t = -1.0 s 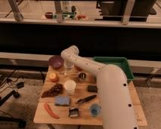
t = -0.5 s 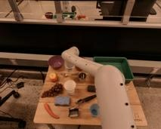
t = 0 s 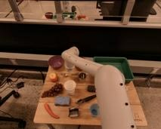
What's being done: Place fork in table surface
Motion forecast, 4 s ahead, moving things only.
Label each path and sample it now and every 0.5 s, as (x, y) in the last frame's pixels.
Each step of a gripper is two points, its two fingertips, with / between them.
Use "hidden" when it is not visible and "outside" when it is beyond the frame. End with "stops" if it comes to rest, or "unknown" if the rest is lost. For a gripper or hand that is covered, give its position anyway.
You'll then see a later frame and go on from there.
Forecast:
robot's right gripper: (68, 76)/(67, 71) (68, 79)/(67, 67) stops

